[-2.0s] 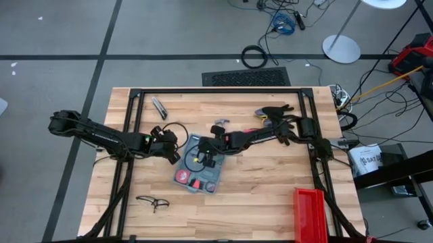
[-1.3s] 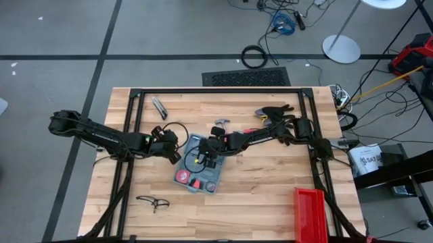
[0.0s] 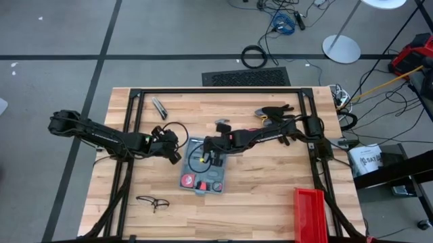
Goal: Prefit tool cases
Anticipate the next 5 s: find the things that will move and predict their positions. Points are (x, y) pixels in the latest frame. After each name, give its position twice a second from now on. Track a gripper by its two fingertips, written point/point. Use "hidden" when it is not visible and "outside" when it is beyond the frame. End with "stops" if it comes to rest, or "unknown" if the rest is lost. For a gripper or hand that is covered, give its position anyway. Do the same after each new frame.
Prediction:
robot's right gripper: (212, 145)/(212, 144) (206, 149)/(207, 144) (204, 147)/(204, 146) (211, 139)/(211, 138) (241, 149)/(242, 148) (243, 149)/(244, 148) (243, 152)/(244, 151) (238, 159)/(239, 157) (238, 163)/(240, 157) (233, 154)/(236, 148) (218, 154)/(219, 147)

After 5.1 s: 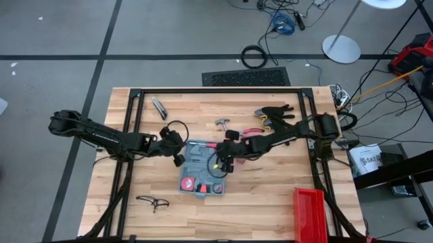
grey tool case: (204, 167) (204, 167) (204, 167) (206, 167) (207, 167) (209, 167) (209, 167) stops
robot's left gripper: (188, 145)/(188, 145) (192, 155)/(192, 155) (192, 156)/(192, 156) (193, 158)/(193, 159) (192, 159)/(193, 159) (195, 158)/(195, 158) (199, 161)/(199, 161) (199, 163)/(199, 163) stops

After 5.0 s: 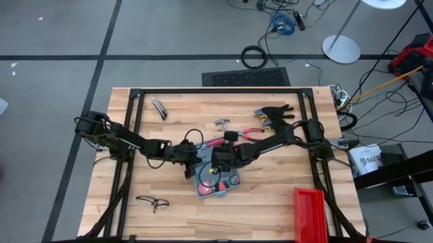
pink screwdriver: (207, 144) (207, 144) (207, 144) (207, 144) (206, 144) (204, 145) (199, 145) (195, 146) (192, 149) stops
robot's left gripper: (199, 164)/(199, 164) (199, 165)/(199, 165) (199, 165)/(199, 165) (199, 165)/(199, 165) (199, 165)/(199, 165) (199, 166)/(199, 166) (198, 166)/(198, 166) (199, 167)/(199, 167) (196, 156)/(196, 156) (184, 142)/(184, 142) (188, 150)/(188, 150)
robot's right gripper: (223, 148)/(223, 148) (223, 144)/(223, 144) (222, 150)/(222, 149) (223, 149)/(223, 144) (221, 145)/(221, 145) (220, 148)/(220, 147) (218, 142)/(218, 137) (215, 141)/(216, 136) (212, 147)/(214, 144) (203, 147)/(203, 147) (202, 147)/(207, 145)

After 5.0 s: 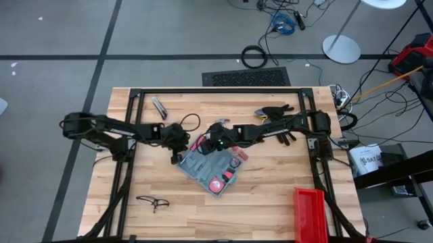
grey tool case: (210, 165) (213, 168) (217, 171) (219, 172) (217, 170) (214, 170) (216, 169) (217, 169) (219, 167) (219, 167) (220, 163)
pink screwdriver: (192, 149) (194, 153) (196, 159) (197, 163) (195, 165) (191, 164) (194, 161) stops
robot's left gripper: (188, 150)/(188, 150) (190, 156)/(190, 156) (192, 159)/(192, 159) (194, 162)/(194, 162) (195, 163)/(195, 163) (195, 162)/(195, 162) (184, 155)/(184, 155) (193, 161)/(193, 161) stops
robot's right gripper: (202, 147)/(207, 145) (202, 147)/(209, 146) (201, 152)/(209, 150) (202, 154)/(210, 152) (197, 156)/(204, 155) (195, 156)/(200, 154) (199, 155)/(205, 153) (199, 154)/(205, 152) (194, 152)/(199, 151) (198, 152)/(204, 151) (200, 148)/(205, 147)

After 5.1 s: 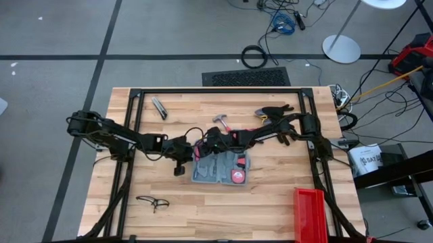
pink-handled hammer: (227, 129) (225, 126) (222, 122) stops
robot's left gripper: (194, 161)/(194, 161) (193, 162)/(193, 162) (192, 161)/(192, 161) (192, 160)/(192, 160) (194, 158)/(194, 158) (193, 154)/(193, 154) (188, 153)/(188, 153) (190, 156)/(190, 156) stops
robot's right gripper: (200, 148)/(205, 146) (199, 147)/(200, 147) (195, 147)/(195, 147) (241, 148)/(241, 148) (258, 155)/(259, 155) (244, 147)/(247, 146) (205, 144)/(207, 141) (197, 151)/(201, 146) (193, 155)/(196, 151) (191, 157)/(193, 154) (190, 161)/(192, 158)

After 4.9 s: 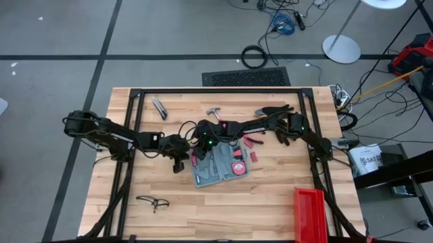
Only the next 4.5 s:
grey tool case: (220, 161) (220, 161) (212, 176) (204, 180) (196, 183) (187, 187) stops
pink screwdriver: (196, 165) (196, 165) (189, 167) (187, 165) (184, 164) (181, 163) (181, 163) (181, 163) (188, 160) (190, 157)
robot's left gripper: (192, 156)/(192, 156) (192, 156)/(192, 156) (192, 155)/(192, 155) (193, 152)/(193, 152) (194, 148)/(194, 148) (192, 133)/(192, 133) (189, 132)/(189, 132) stops
robot's right gripper: (191, 160)/(192, 157) (189, 161)/(192, 157) (190, 167)/(194, 163) (189, 163)/(192, 158) (189, 164)/(191, 157) (191, 157)/(192, 148) (188, 160)/(187, 151) (188, 160)/(187, 153) (188, 157)/(188, 157) (188, 153)/(188, 150)

